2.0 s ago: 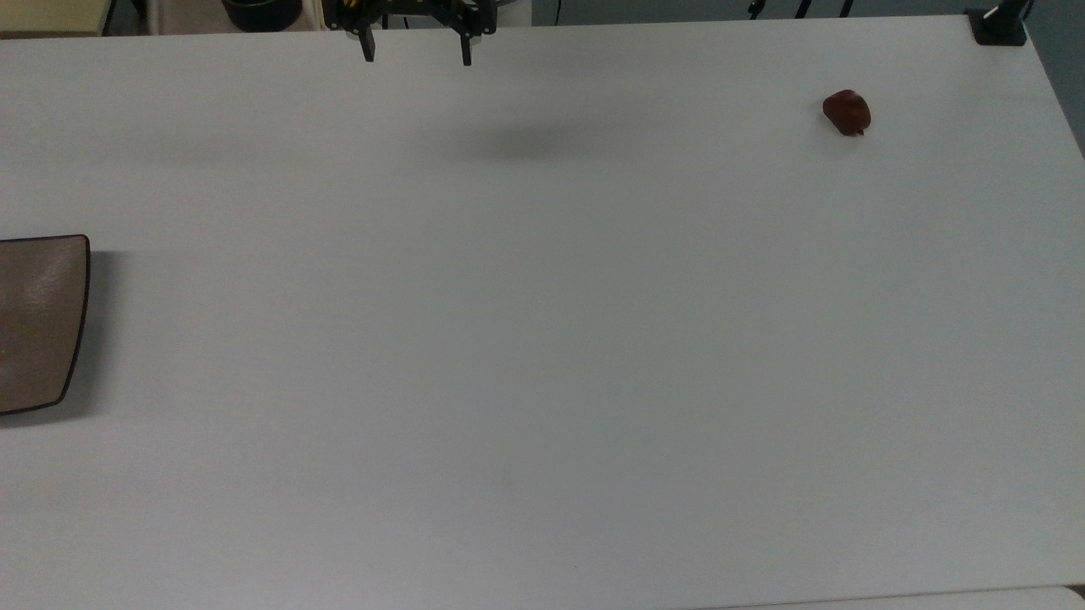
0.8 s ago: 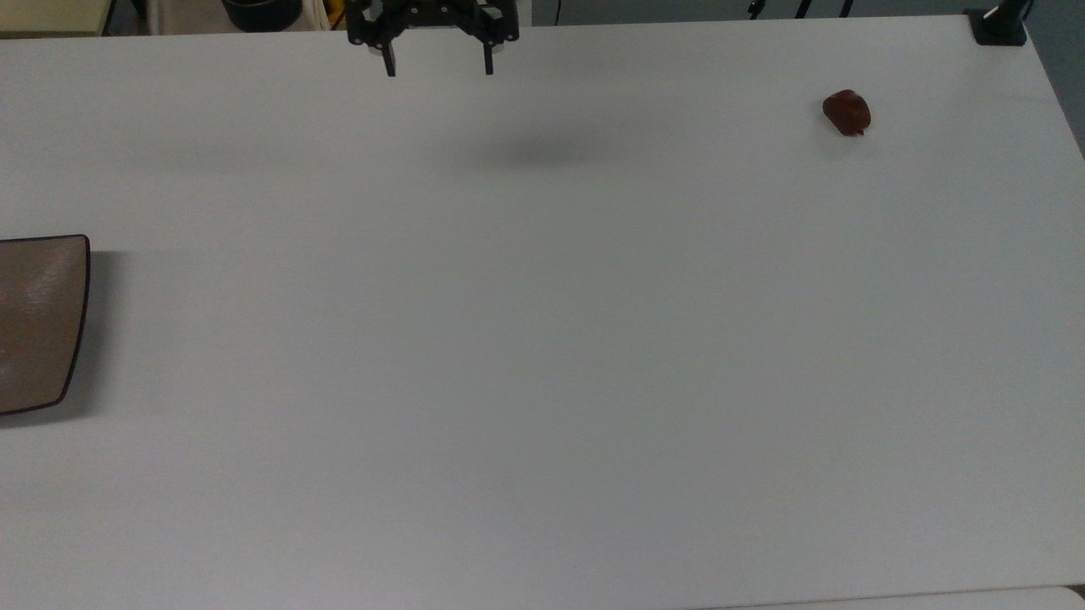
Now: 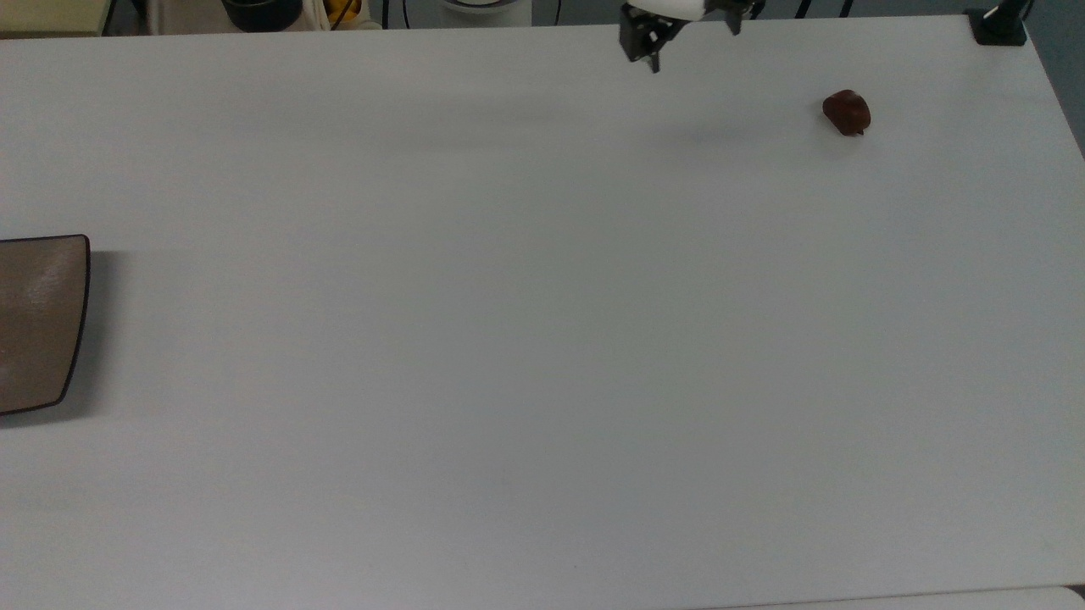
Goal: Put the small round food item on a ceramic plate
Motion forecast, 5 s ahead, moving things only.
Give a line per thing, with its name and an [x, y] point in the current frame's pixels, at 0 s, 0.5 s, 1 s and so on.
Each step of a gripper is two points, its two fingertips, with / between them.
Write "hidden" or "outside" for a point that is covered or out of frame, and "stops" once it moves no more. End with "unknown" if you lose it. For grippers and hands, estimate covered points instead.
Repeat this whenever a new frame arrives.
small round reddish-brown food item: [848, 114] [848, 114] [848, 114] [849, 112] [850, 111] [848, 114] [846, 115] [836, 118] [745, 133] [586, 165] [408, 214]
gripper: [659, 64]/[731, 30] [780, 34]/outside [809, 84]/[871, 48] [807, 138]/[860, 108] [814, 134]/[867, 103] [828, 121]/[875, 90] [840, 117]/[856, 106] [843, 118]/[851, 113] [758, 125]/[766, 121] [579, 160]/[588, 156] [403, 194]/[415, 192]

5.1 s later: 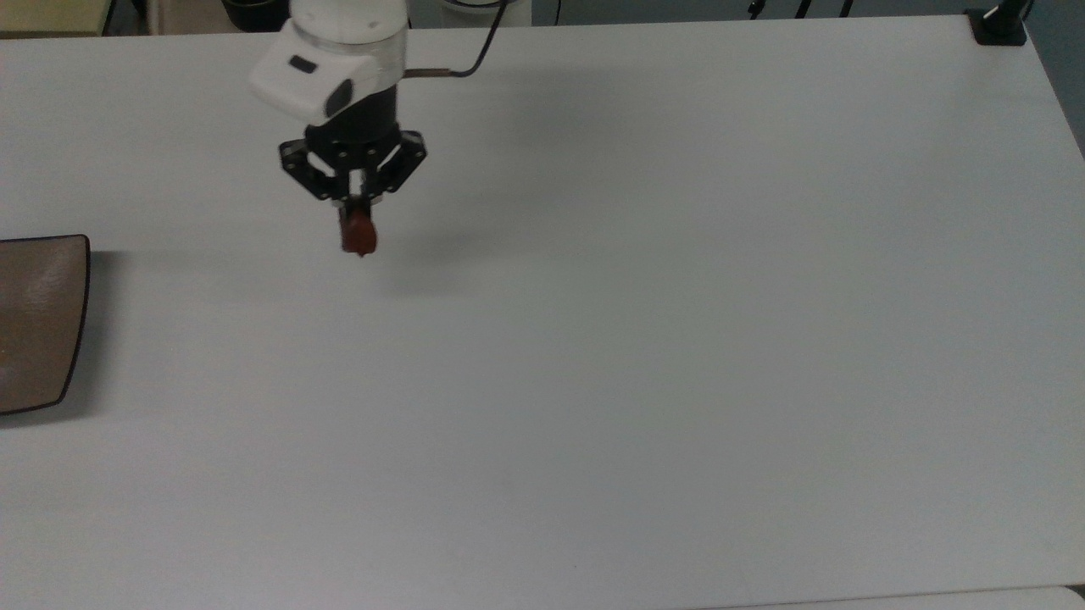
small round reddish-brown food item: [358, 229] [146, 288] [23, 285] [0, 293] hidden hidden hidden hidden hidden hidden hidden
gripper: [355, 218]/[369, 216] [130, 279]/[143, 282] [5, 284]/[10, 288] outside outside [2, 272]/[44, 304] [54, 233]/[120, 251] [151, 145]/[229, 141] [287, 41]/[375, 20] [333, 39]/[422, 39] [352, 80]/[439, 85]

